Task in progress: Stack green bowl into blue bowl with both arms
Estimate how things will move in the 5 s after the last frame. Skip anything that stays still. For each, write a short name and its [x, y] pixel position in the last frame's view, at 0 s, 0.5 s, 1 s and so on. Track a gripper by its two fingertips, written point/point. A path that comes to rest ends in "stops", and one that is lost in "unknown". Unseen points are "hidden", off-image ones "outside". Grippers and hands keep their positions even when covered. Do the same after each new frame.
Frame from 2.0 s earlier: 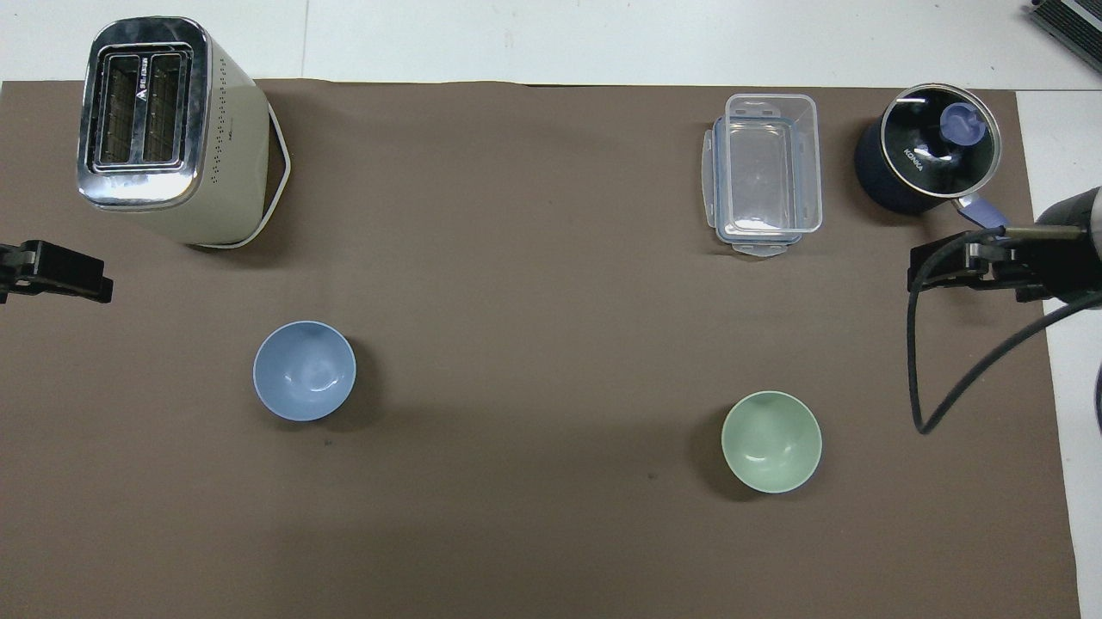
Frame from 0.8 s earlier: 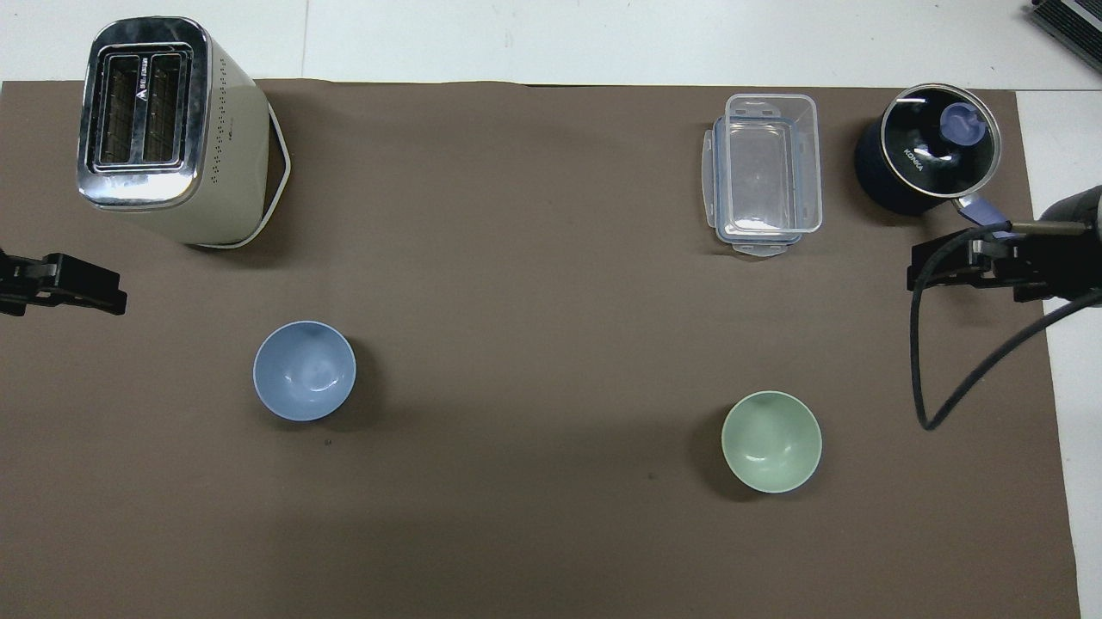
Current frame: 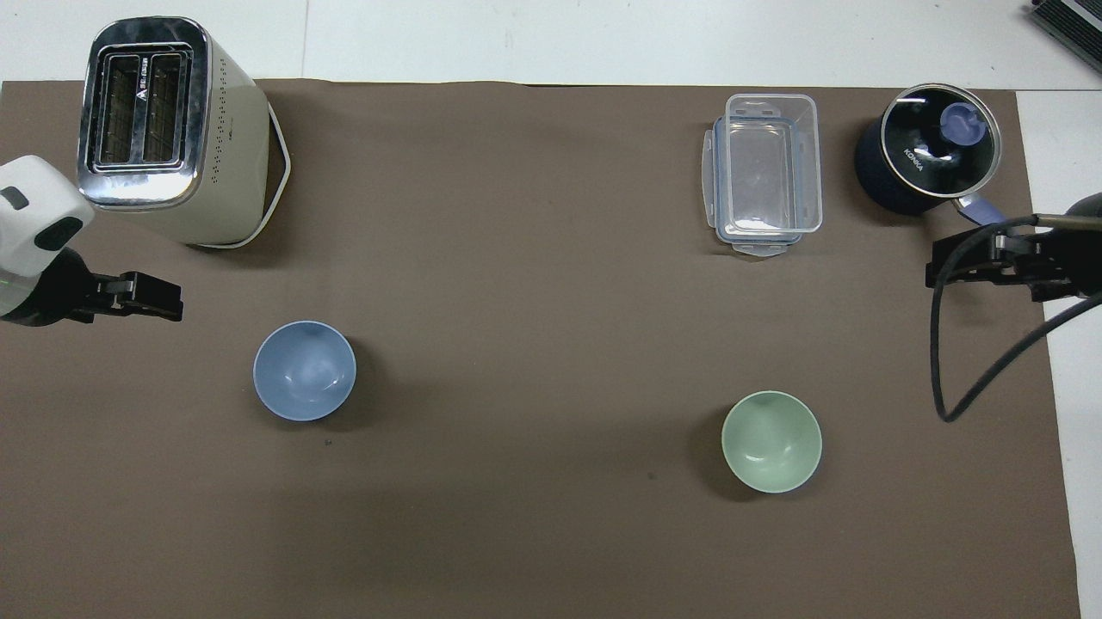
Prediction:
blue bowl: [305, 370] [305, 370] [305, 370] [305, 370] [320, 347] [306, 323] [307, 317] [386, 341] [496, 389] [534, 436] [523, 444]
robot's left gripper: [170, 308]/[85, 311] [229, 314]/[153, 320] [275, 328]/[207, 334] [304, 343]/[241, 349] [289, 345]/[277, 347] [263, 325]/[259, 326] [250, 316]/[246, 316] [335, 336]/[330, 336] [450, 383]/[445, 383] [486, 425]/[482, 425] [492, 420]/[460, 419]
robot's right gripper: [1034, 288]/[933, 275] [1034, 288]/[933, 275] [1034, 288]/[933, 275] [1034, 288]/[933, 275] [1034, 288]/[933, 275] [1034, 288]/[933, 275] [1034, 288]/[933, 275] [1034, 288]/[933, 275] [1027, 292]/[927, 280] [1003, 325]/[910, 314] [966, 376]/[880, 371]

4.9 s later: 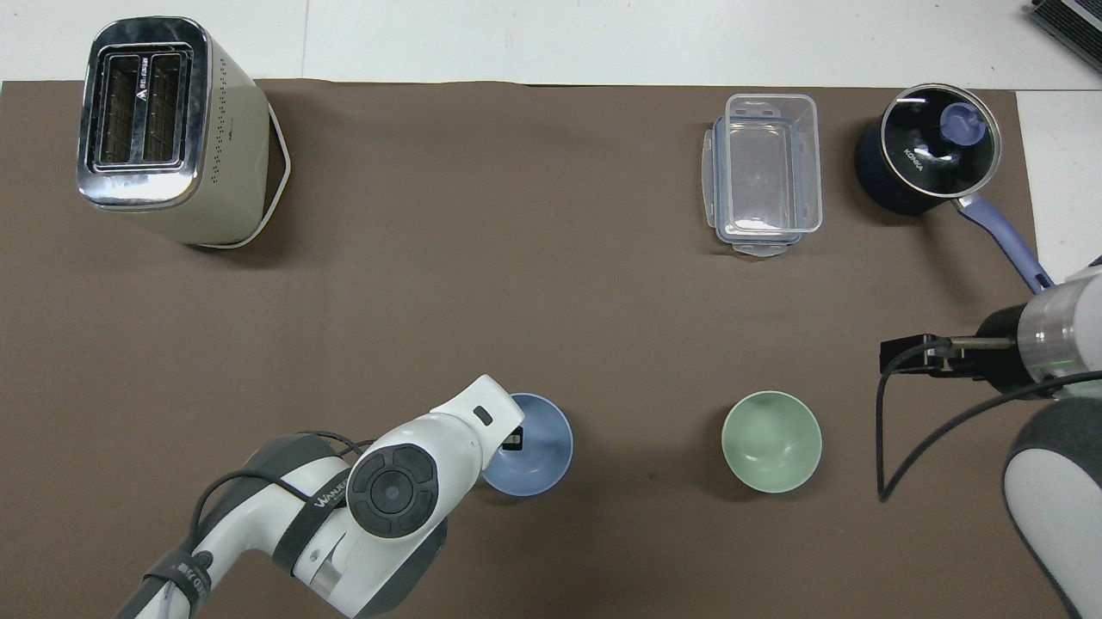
green bowl: [771, 442] [771, 442] [771, 442] [771, 442] [771, 442] [764, 440] [721, 437] [631, 445] [557, 452] [538, 453] [527, 454]
robot's left gripper: [491, 422]/[465, 421] [469, 380]/[405, 384] [363, 315]/[292, 314] [209, 292]/[131, 286] [127, 277]/[35, 273] [81, 264]/outside stops
robot's right gripper: [971, 369]/[885, 364] [915, 411]/[840, 407] [871, 436]/[804, 434] [854, 439]/[794, 438] [834, 442]/[784, 443] [809, 443]/[798, 443] [786, 434]/[783, 434] [675, 450]/[672, 449] [601, 452]/[597, 452] [589, 459]/[586, 459] [576, 459]/[573, 458]

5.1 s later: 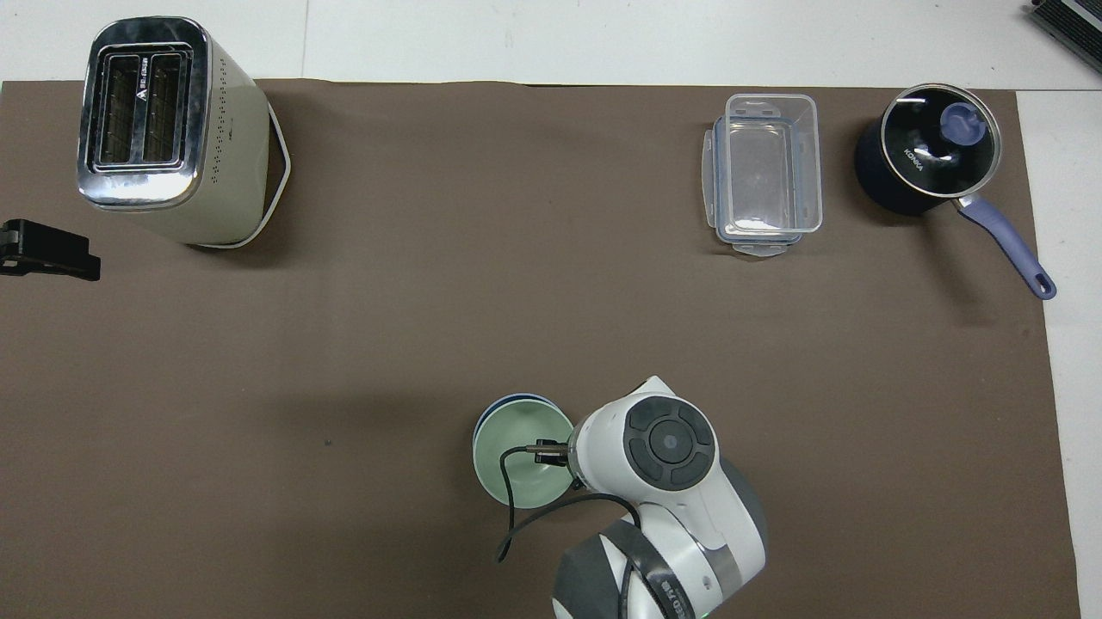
robot's right gripper: [575, 458]/[572, 457] [572, 456]/[569, 456] [575, 454]/[564, 453] [588, 446]/[541, 442] [732, 381]/[659, 372] [897, 306]/[813, 292] [1033, 276]/[933, 264] [1034, 268]/[933, 257] [1030, 280]/[930, 270] [1021, 290]/[922, 280] [1020, 291]/[921, 281]

